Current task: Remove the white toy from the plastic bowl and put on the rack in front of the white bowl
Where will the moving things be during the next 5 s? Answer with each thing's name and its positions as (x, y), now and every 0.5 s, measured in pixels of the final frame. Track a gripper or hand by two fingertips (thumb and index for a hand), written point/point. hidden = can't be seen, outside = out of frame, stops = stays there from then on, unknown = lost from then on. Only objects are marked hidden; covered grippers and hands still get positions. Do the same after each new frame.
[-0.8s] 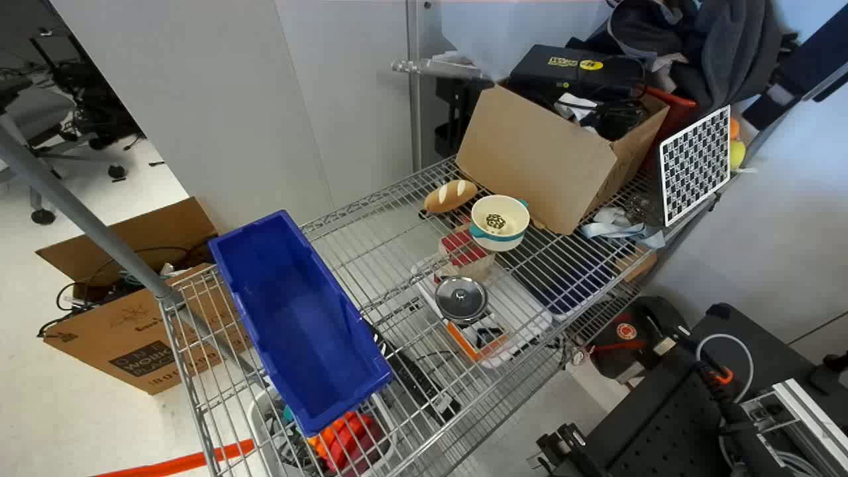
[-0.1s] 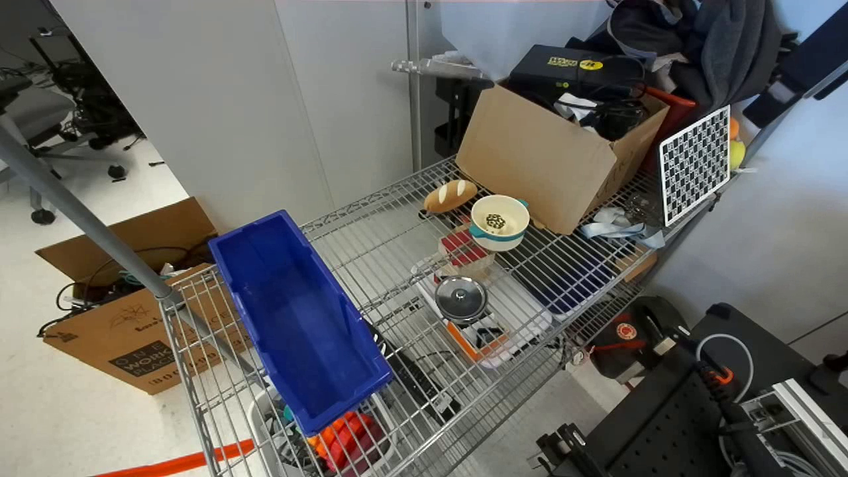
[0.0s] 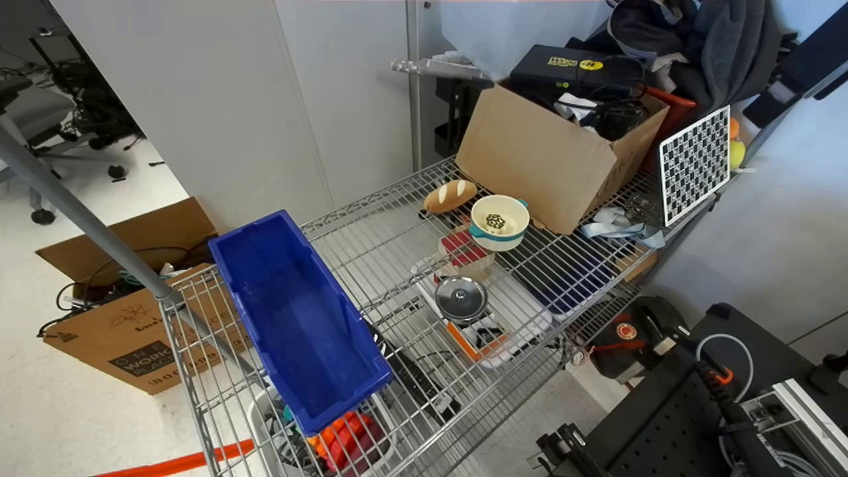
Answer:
small white patterned toy: (496, 221) (496, 221) (496, 221) (496, 221) (496, 221) (496, 221) (496, 221) (496, 221) (496, 221) (495, 219) (500, 205)
human hand: outside outside outside outside (832, 209)/(840, 236) (825, 228)/(838, 253) (825, 241)/(839, 267) (818, 249)/(833, 274) (801, 263)/(801, 279) outside outside
gripper: (810, 93)/(756, 119) (760, 110)/(705, 135) (631, 132)/(580, 148) (560, 147)/(515, 159) (530, 173)/(488, 183) (521, 188)/(482, 196) (523, 202)/(484, 211) (520, 208)/(483, 217) (509, 220)/(488, 225) (502, 224)/(494, 226) (498, 203)/(496, 203)

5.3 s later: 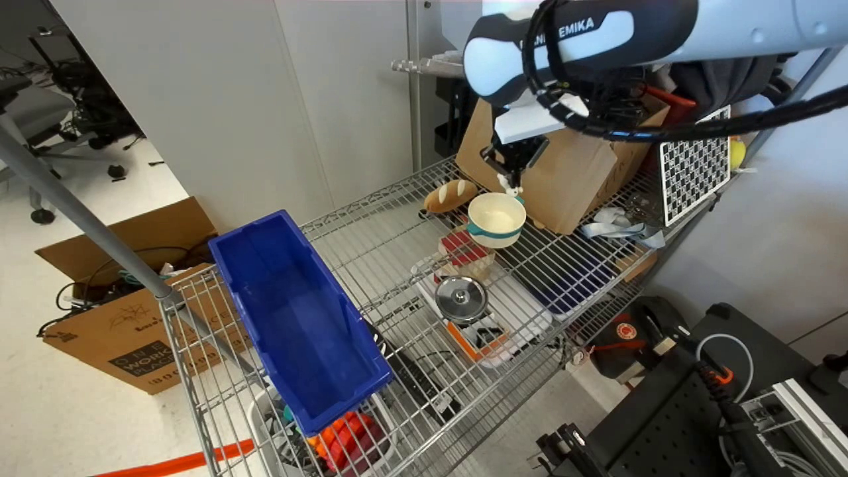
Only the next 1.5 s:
small white patterned toy: (510, 184) (541, 216) (553, 267) (563, 282)
gripper: (516, 185)/(514, 186) (550, 216)/(548, 217) (558, 270)/(556, 271) (579, 275)/(559, 284)

